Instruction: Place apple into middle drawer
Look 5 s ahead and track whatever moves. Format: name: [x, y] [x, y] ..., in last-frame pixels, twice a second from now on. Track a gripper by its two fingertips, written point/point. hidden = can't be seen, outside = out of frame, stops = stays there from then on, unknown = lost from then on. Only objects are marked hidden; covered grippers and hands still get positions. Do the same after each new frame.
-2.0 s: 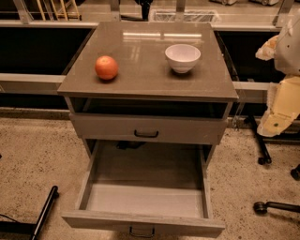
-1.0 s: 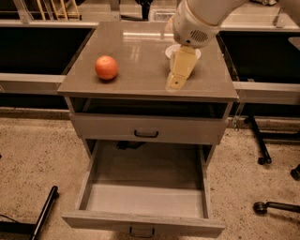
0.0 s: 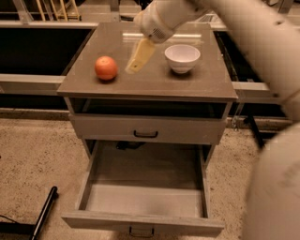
red apple: [106, 67] [106, 67] [106, 67] [106, 67] [105, 66] [114, 67] [124, 68] [129, 88] [131, 105] [131, 103] [130, 106]
robot gripper with yellow fingers: [128, 71]/[135, 20] [117, 74]/[126, 31] [105, 77]/[116, 41] [98, 75]/[106, 52] [96, 73]/[103, 54] [106, 77]/[111, 54] [115, 81]/[119, 54] [121, 99]/[125, 74] [123, 113]/[127, 91] [122, 112]/[127, 90] [121, 115]/[126, 93]

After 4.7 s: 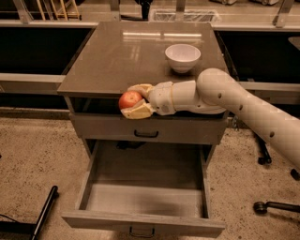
red apple: [131, 103] [130, 107] [128, 114] [131, 121] [132, 132] [134, 143] [136, 149] [142, 171] [144, 177] [148, 180] [152, 183]
robot gripper with yellow fingers: [122, 112]/[127, 90] [121, 117]/[125, 94] [121, 125]/[123, 101] [123, 132]/[125, 109] [127, 143]/[125, 121] [129, 155]/[126, 133] [131, 161]/[129, 139] [136, 181]/[137, 161] [138, 187]/[140, 167] [141, 189]/[145, 171] [145, 190]/[150, 174]

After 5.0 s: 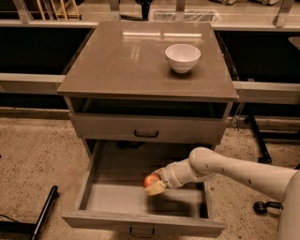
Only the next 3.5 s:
red apple: [152, 183] [154, 186] [154, 187] [153, 189] [152, 190] [153, 192] [153, 194] [153, 195]
robot gripper with yellow fingers: [145, 190]/[150, 174] [147, 193]/[151, 177] [147, 196]/[151, 179] [146, 197]/[150, 180] [146, 199]/[149, 180] [152, 204]/[155, 175] [158, 210]/[160, 169] [162, 213]/[164, 165]

